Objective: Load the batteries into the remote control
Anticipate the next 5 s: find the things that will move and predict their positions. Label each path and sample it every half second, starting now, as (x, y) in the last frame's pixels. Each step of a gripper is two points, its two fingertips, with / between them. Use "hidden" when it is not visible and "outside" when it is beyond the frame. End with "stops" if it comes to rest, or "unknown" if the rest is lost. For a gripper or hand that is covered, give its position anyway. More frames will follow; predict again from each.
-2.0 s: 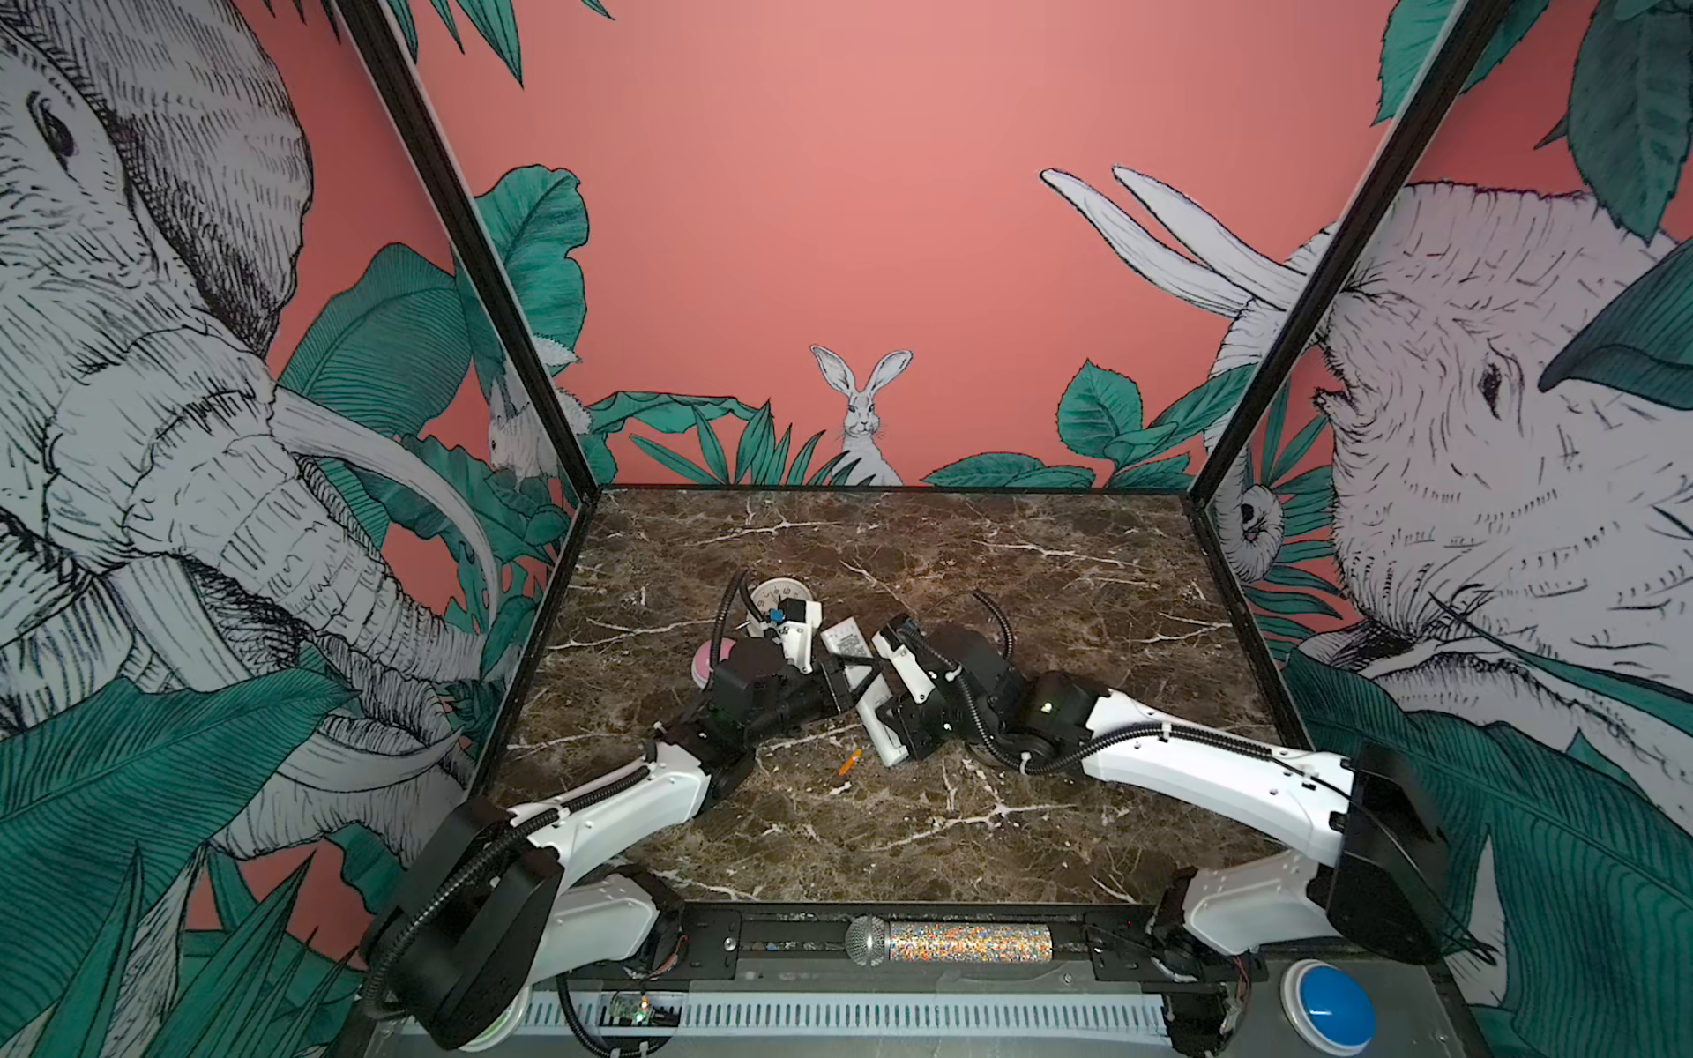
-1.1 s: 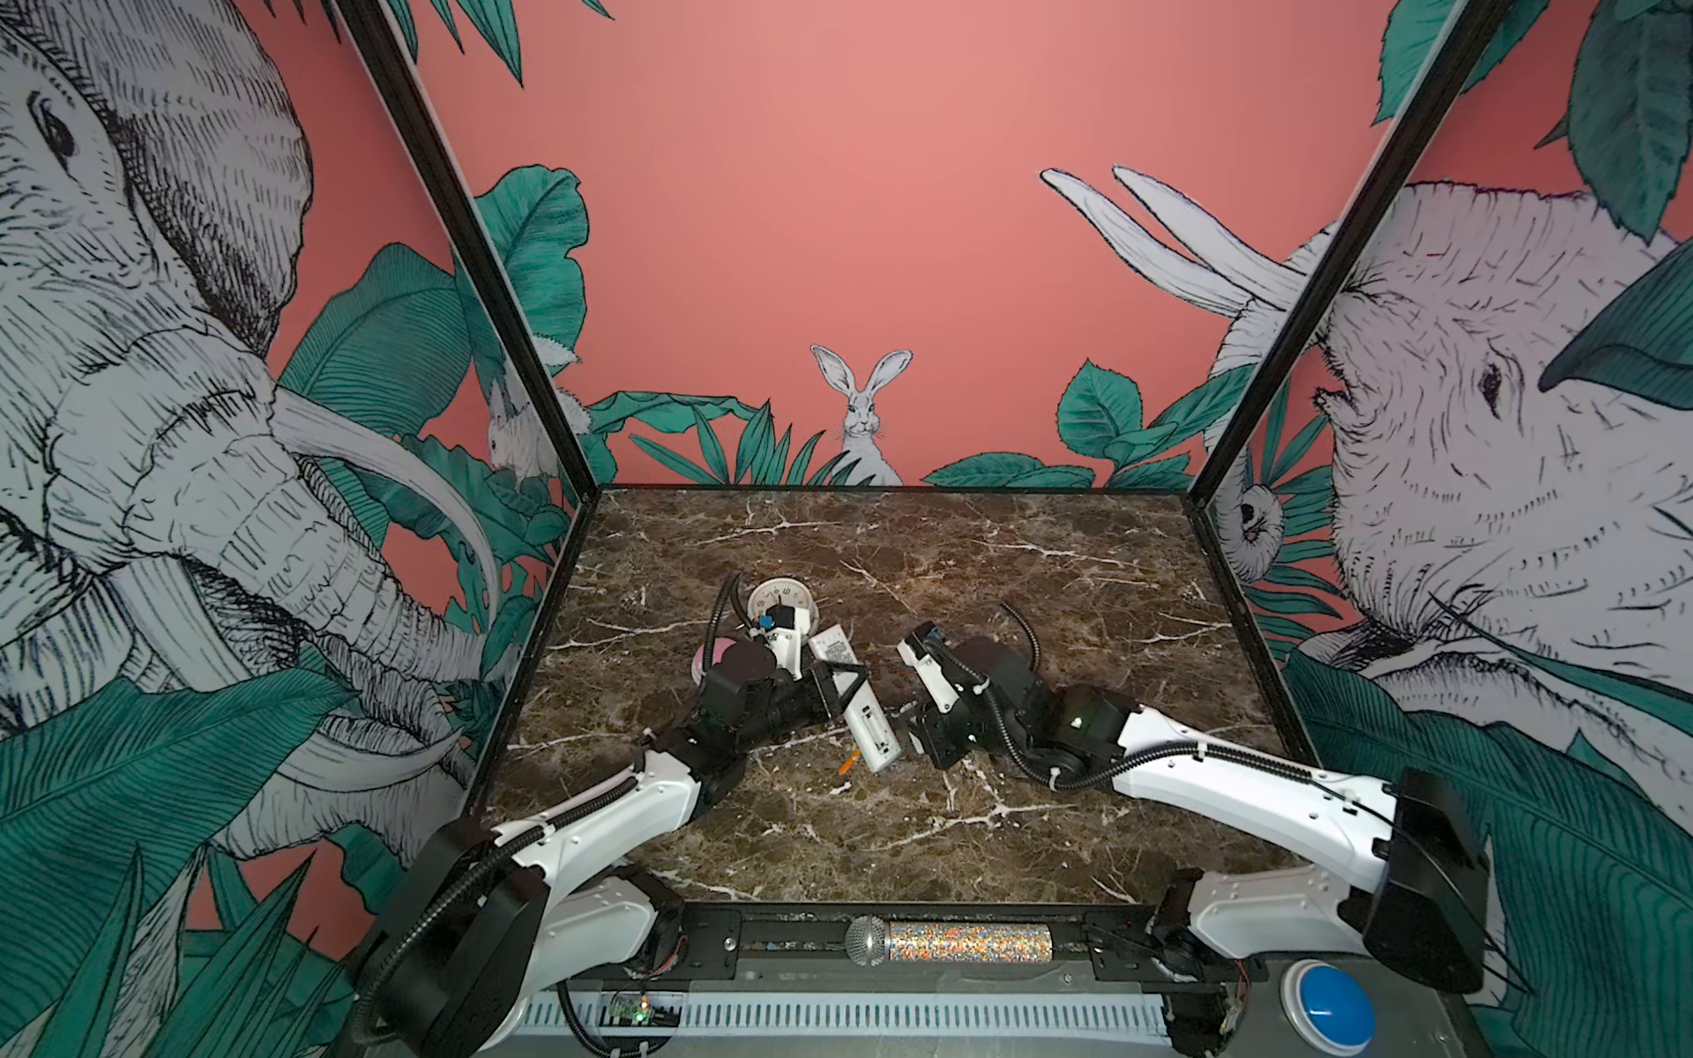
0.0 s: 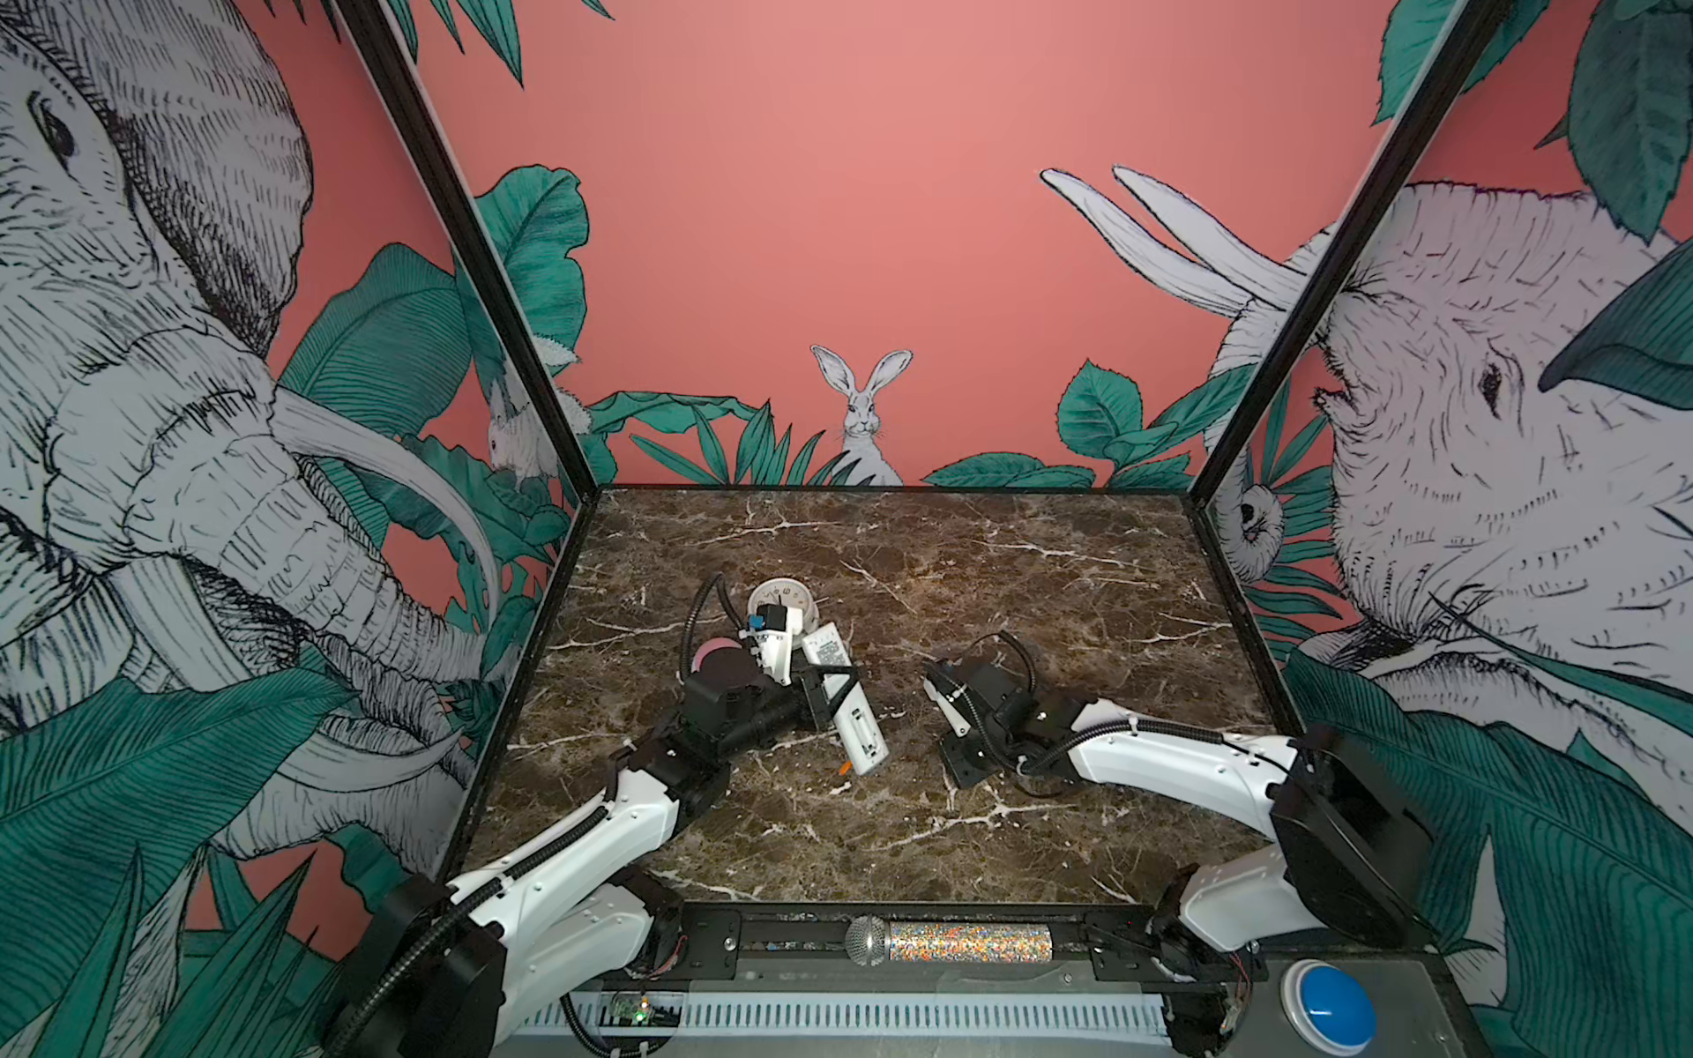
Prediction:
white remote control: (844, 698) (841, 698) (841, 698) (839, 696) (834, 700) (818, 704) (792, 706) (774, 712) (760, 720) stops
left gripper: (857, 672)/(828, 712) (857, 672)/(828, 712) (854, 672)/(825, 712) (853, 670)/(823, 712) (847, 674)/(821, 714) (830, 676)/(804, 719) (803, 679)/(779, 724) (782, 683)/(759, 729) (765, 691)/(744, 734) (755, 695)/(736, 738) (750, 696)/(733, 738)
right gripper: (944, 754)/(963, 786) (944, 759)/(963, 791) (944, 759)/(963, 791) (941, 752)/(963, 785) (935, 742)/(961, 776) (918, 740)/(947, 772) (899, 752)/(933, 777) (876, 754)/(905, 777) (856, 756)/(881, 775) (843, 759)/(864, 773) (843, 763)/(862, 774)

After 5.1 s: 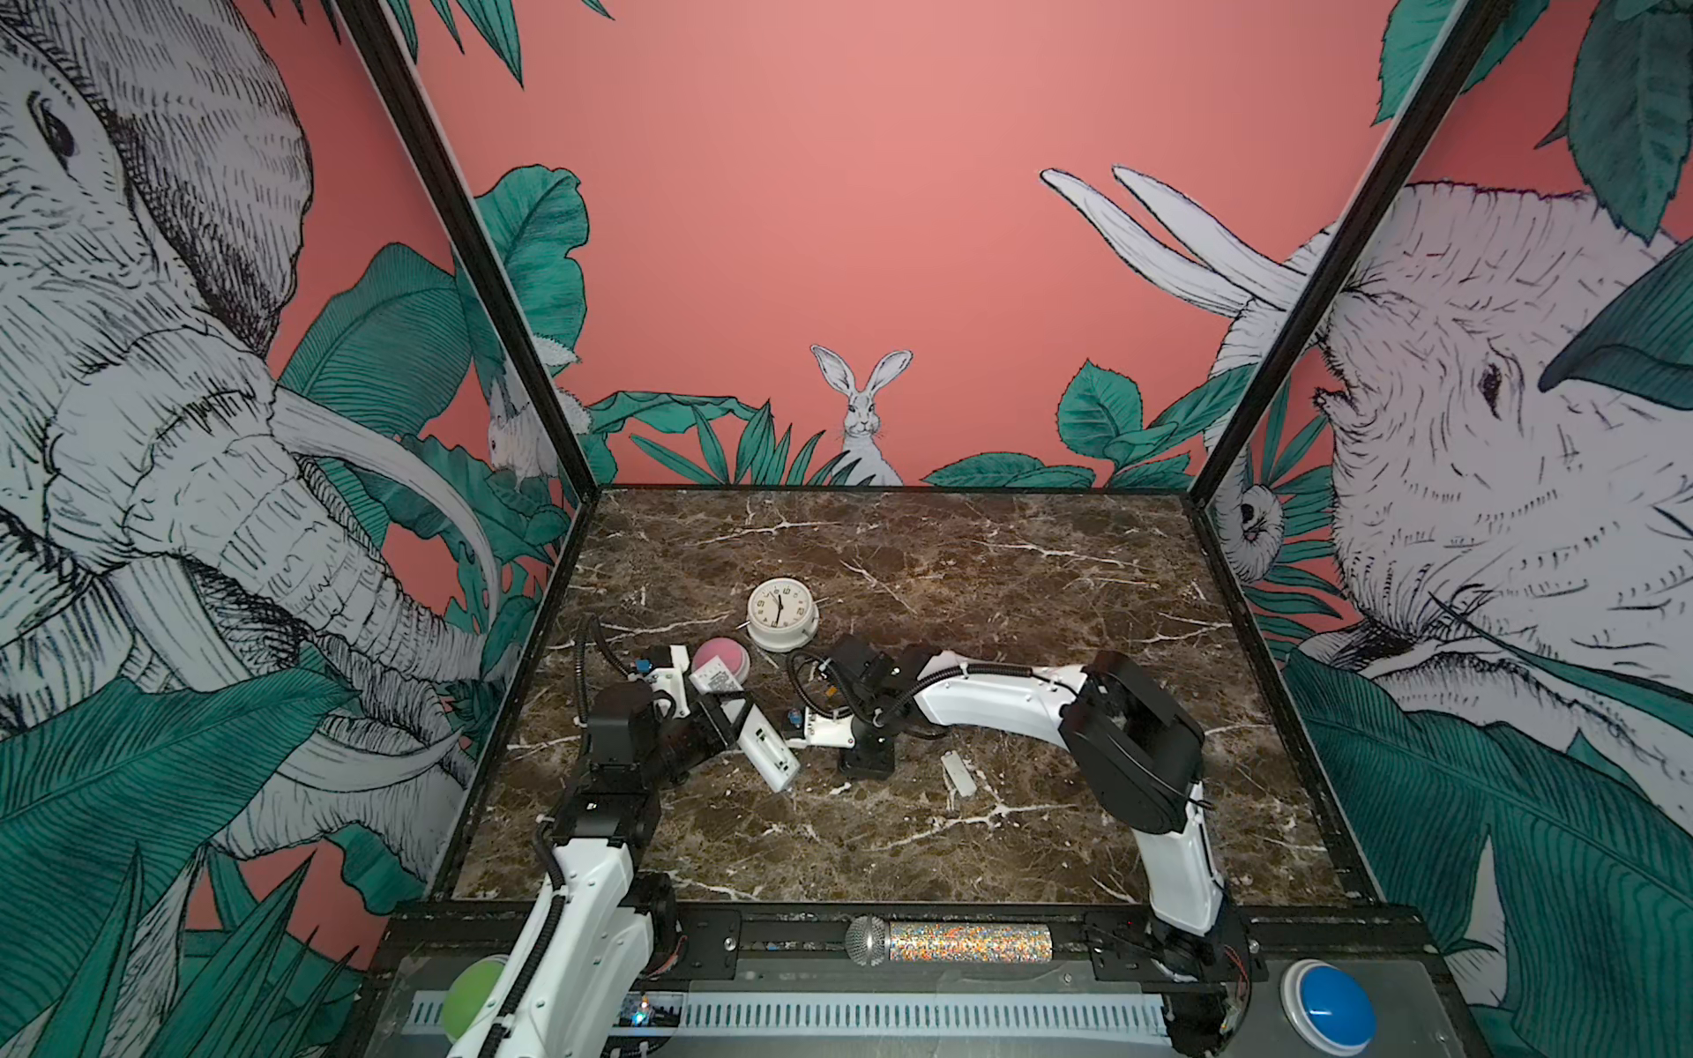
white remote control: (746, 725) (746, 725) (748, 726) (750, 727) (756, 726) (760, 724) (762, 722) (762, 722) (765, 722) (780, 722) (794, 709)
left gripper: (749, 696)/(733, 738) (749, 696)/(733, 738) (750, 697)/(734, 740) (753, 698)/(737, 741) (760, 695)/(741, 737) (766, 693)/(743, 734) (767, 693)/(743, 733) (767, 693)/(743, 734) (771, 693)/(746, 736) (788, 696)/(762, 738) (799, 680)/(775, 722)
right gripper: (844, 764)/(862, 775) (842, 763)/(860, 773) (838, 757)/(857, 769) (850, 744)/(870, 759) (883, 722)/(903, 740) (902, 711)/(921, 728) (907, 709)/(926, 725) (907, 708)/(926, 724) (907, 706)/(926, 722) (907, 704)/(928, 722) (915, 725)/(936, 749)

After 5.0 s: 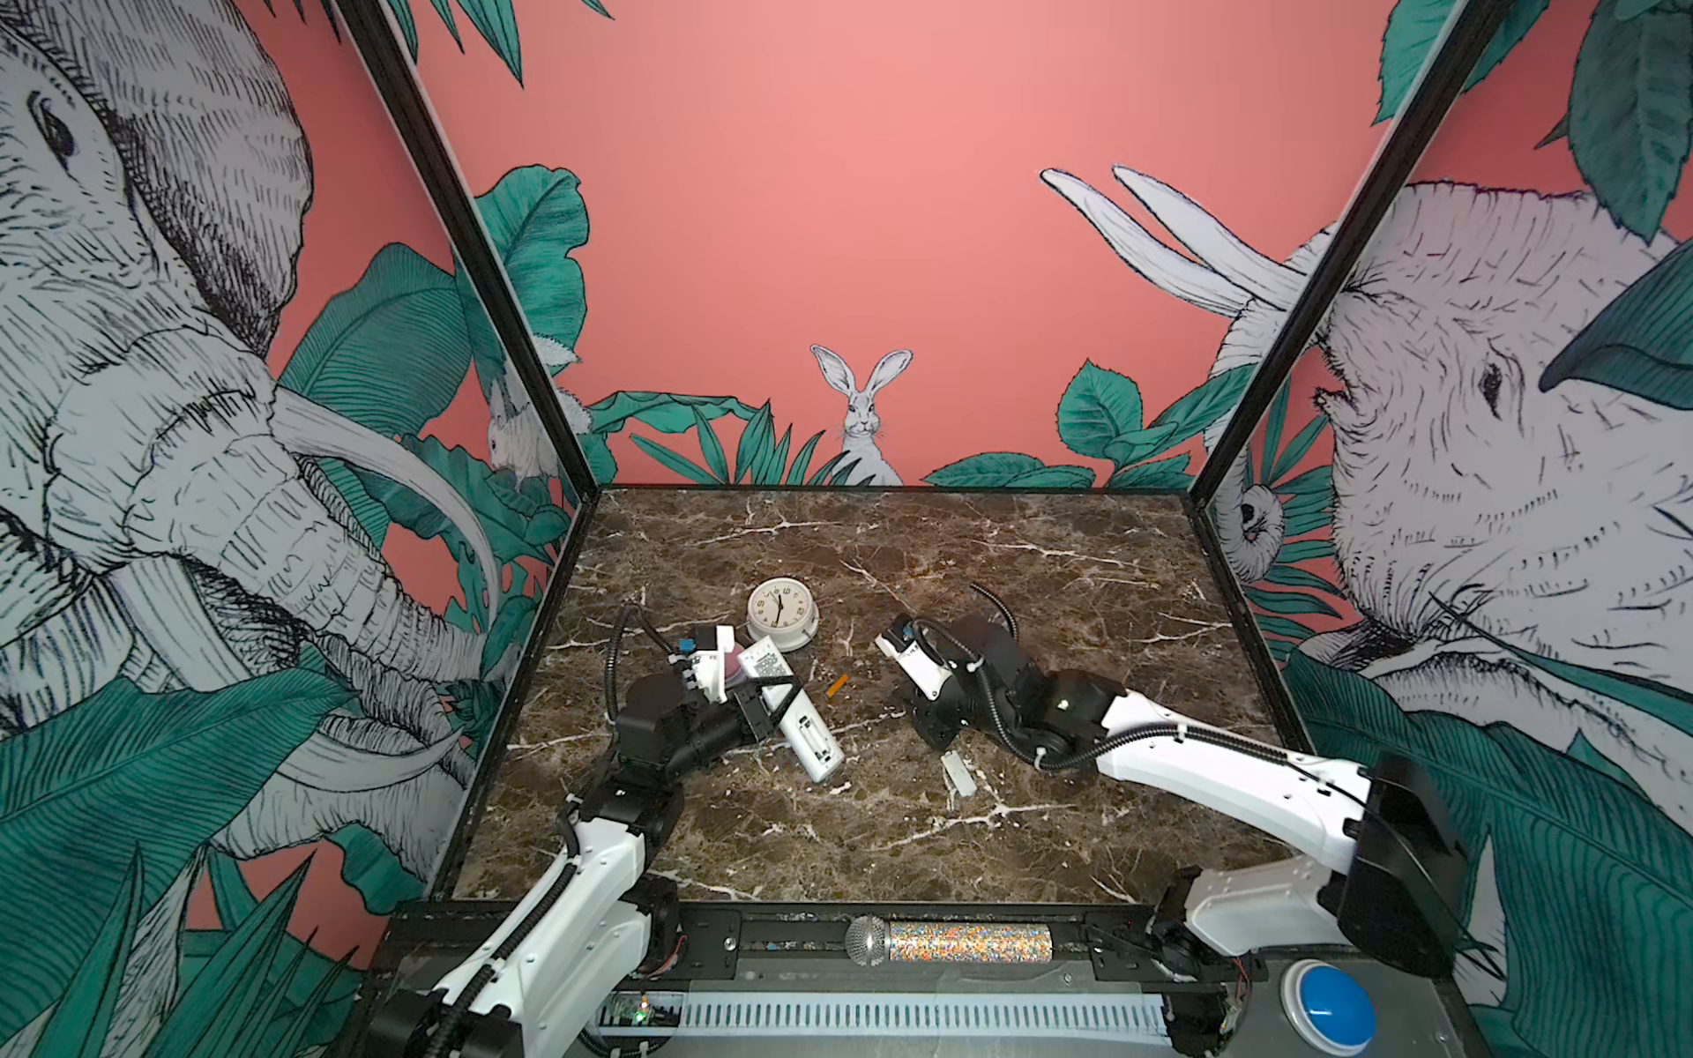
right gripper: (915, 725)/(936, 749) (897, 743)/(918, 771) (865, 739)/(888, 780) (836, 719)/(870, 778) (823, 706)/(865, 775) (817, 704)/(862, 775) (814, 704)/(861, 775) (812, 704)/(860, 775) (811, 707)/(858, 775) stops

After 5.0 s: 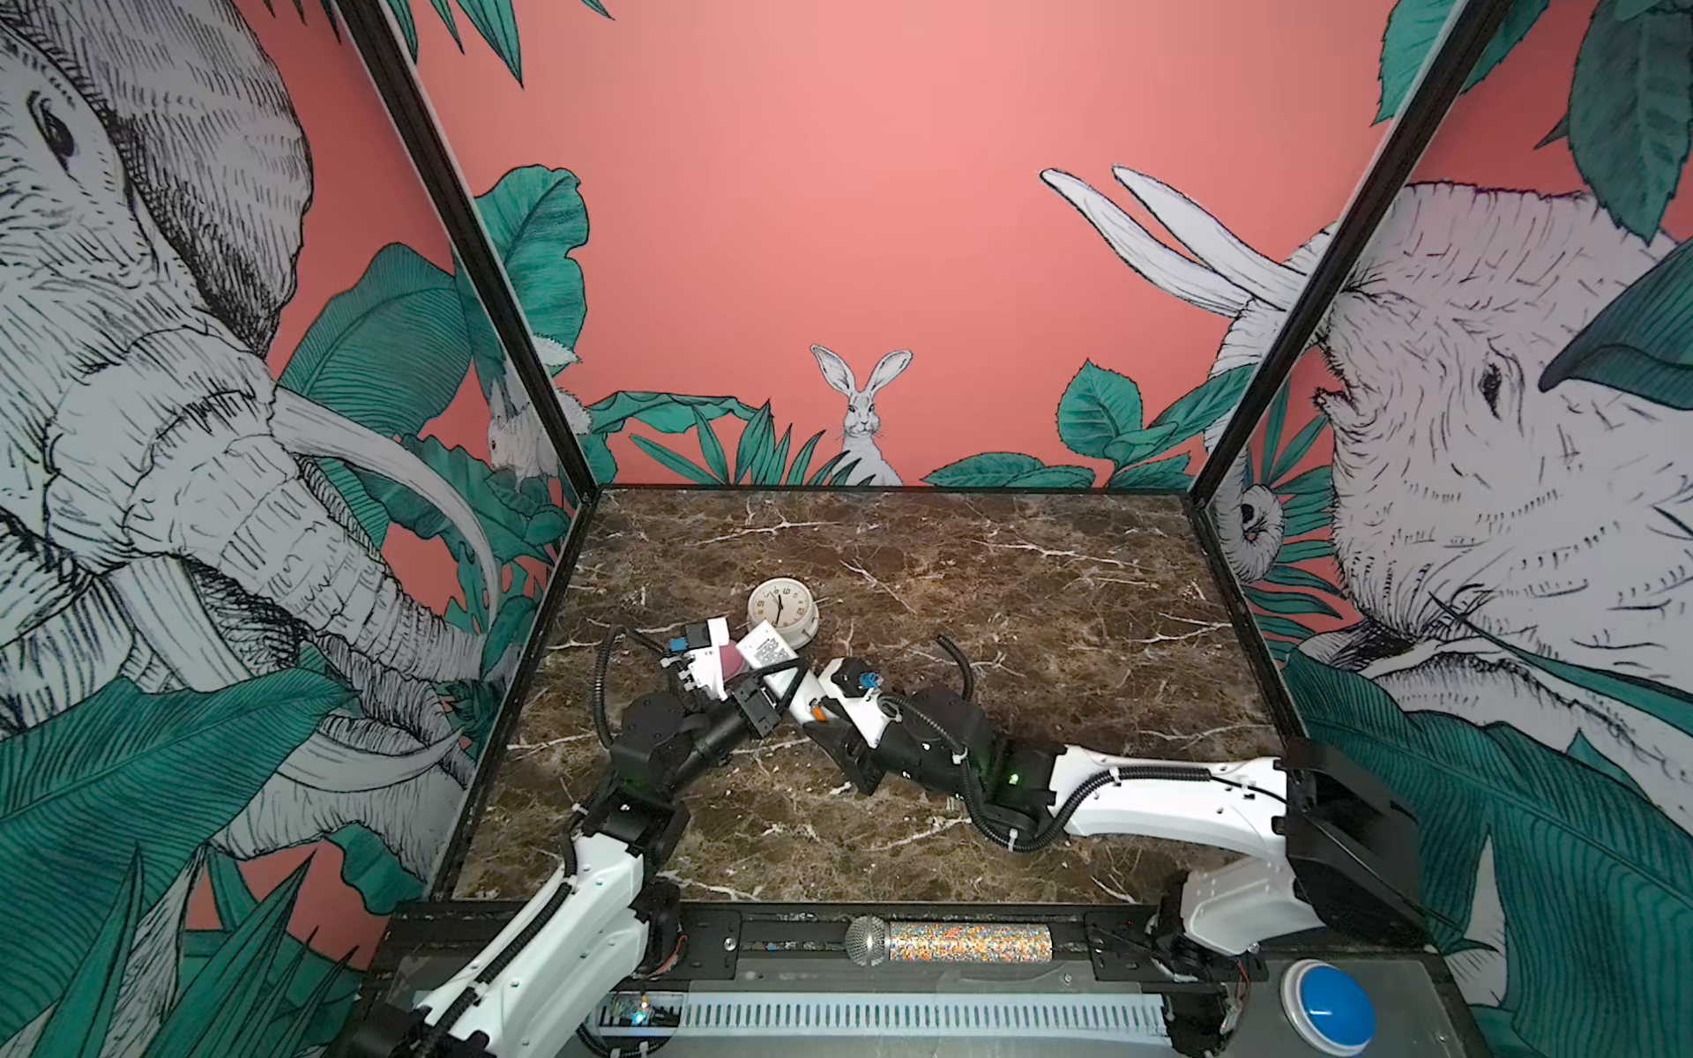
right gripper: (807, 719)/(854, 778) (813, 727)/(861, 777) (827, 744)/(874, 782) (839, 751)/(877, 785) (830, 749)/(863, 783) stops

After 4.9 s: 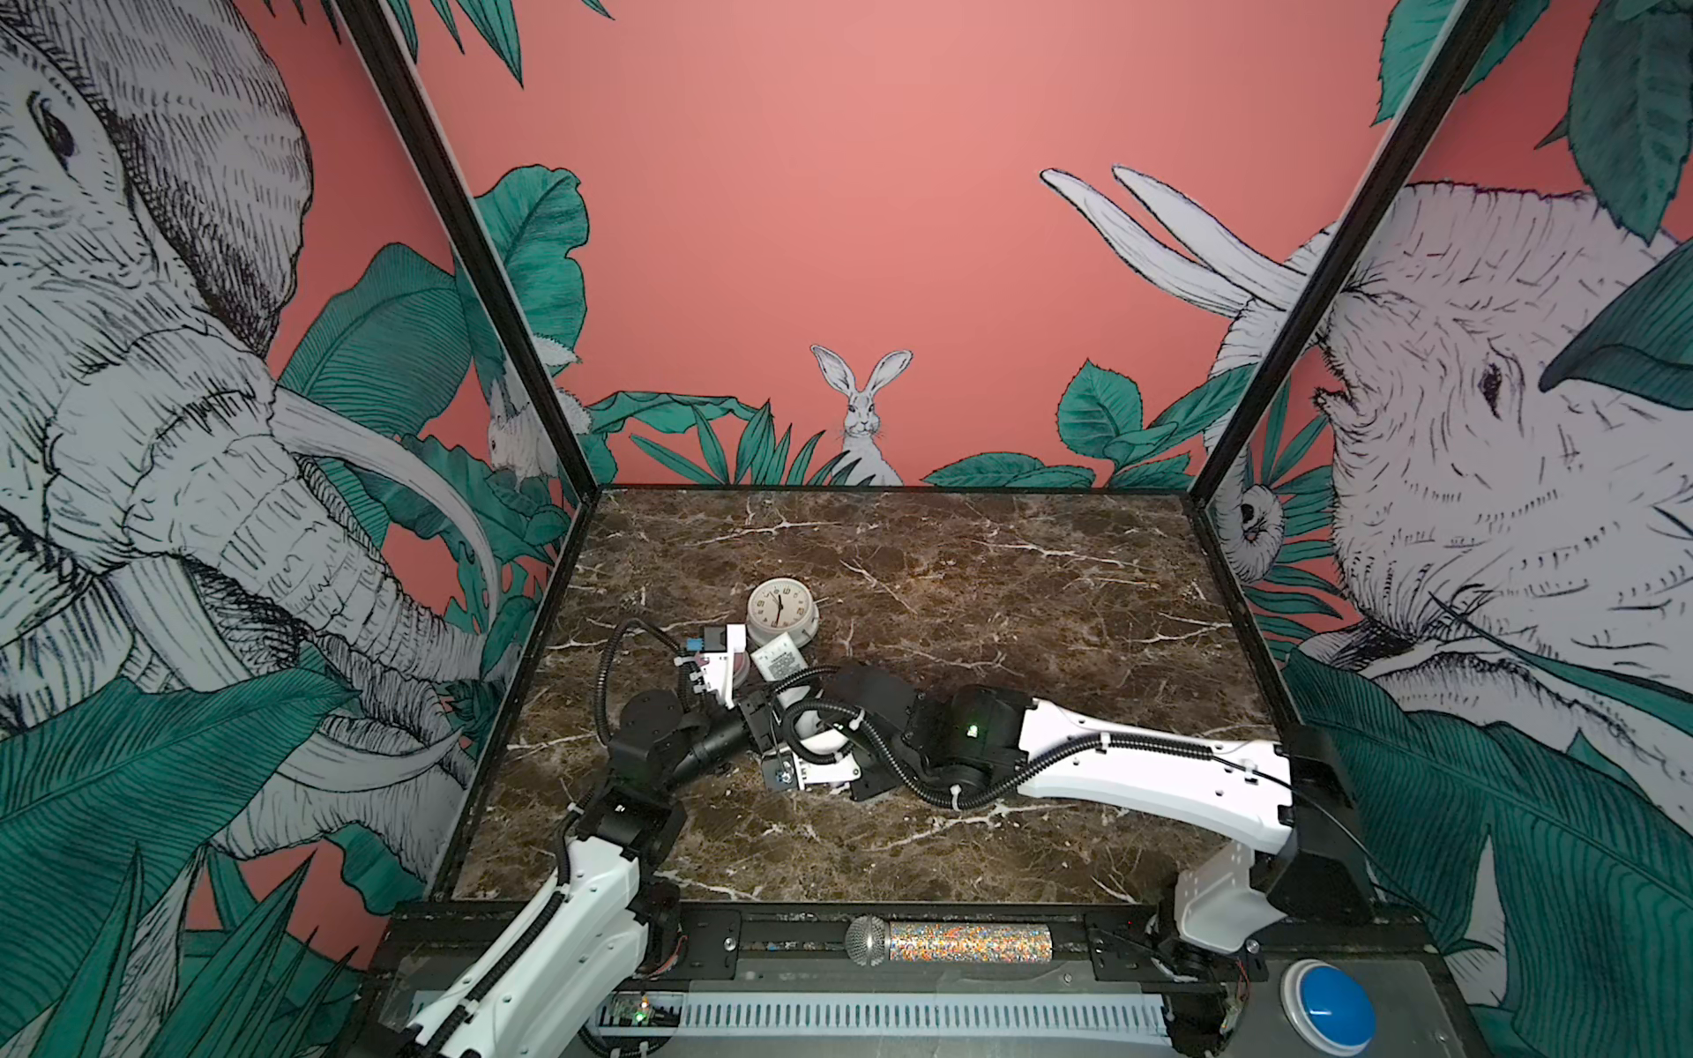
white remote control: (801, 709) (801, 709) (799, 709) (799, 715) (777, 717) (764, 722) stops
orange battery: hidden hidden hidden (817, 751) (798, 749) (787, 753) stops
left gripper: (815, 682)/(786, 725) (815, 682)/(786, 725) (812, 682)/(783, 725) (808, 687)/(781, 729) (782, 688)/(758, 732) (769, 693)/(749, 736) stops
right gripper: (817, 746)/(839, 780) (817, 746)/(839, 780) (825, 746)/(849, 780) (869, 741)/(893, 763) (881, 716)/(907, 735) (849, 693)/(875, 710) (819, 681)/(845, 697) (816, 688)/(842, 701) (821, 688)/(845, 701) stops

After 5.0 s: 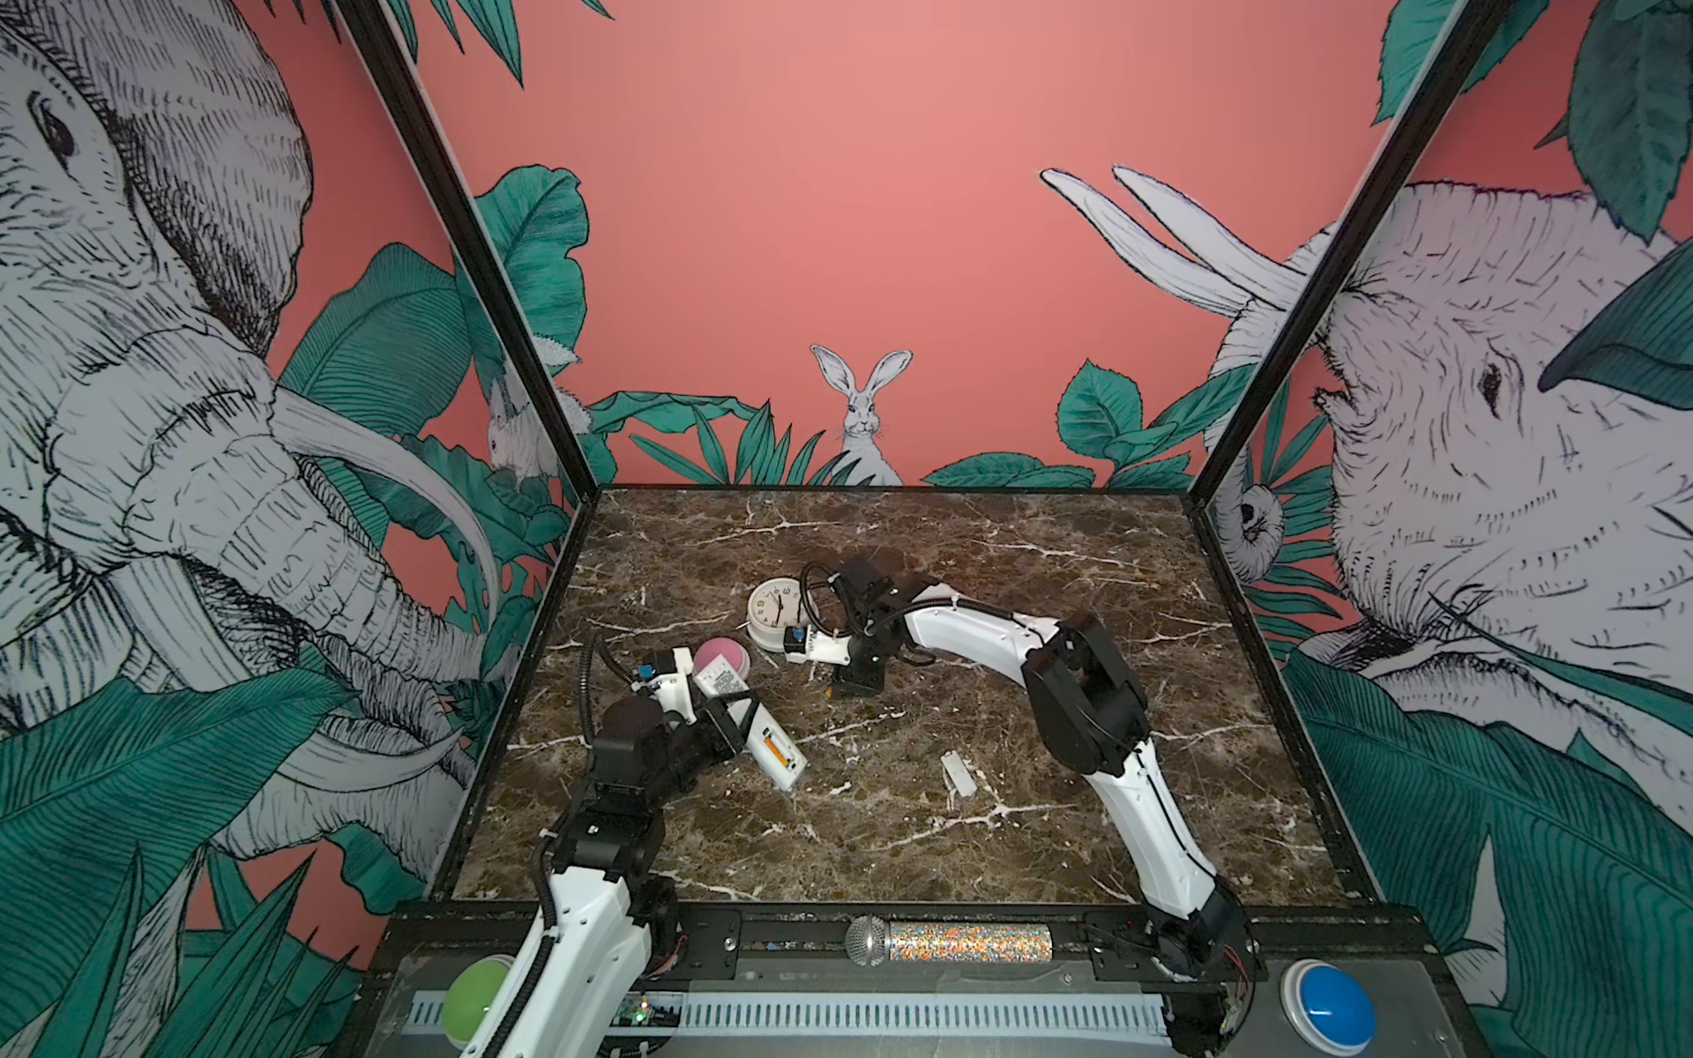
right gripper: (831, 688)/(854, 696) (831, 688)/(852, 698) (831, 688)/(852, 698) (833, 690)/(852, 700) (840, 701)/(861, 713) (862, 719)/(884, 735) (882, 747)/(905, 767) (889, 772)/(913, 793) (886, 789)/(913, 810) stops

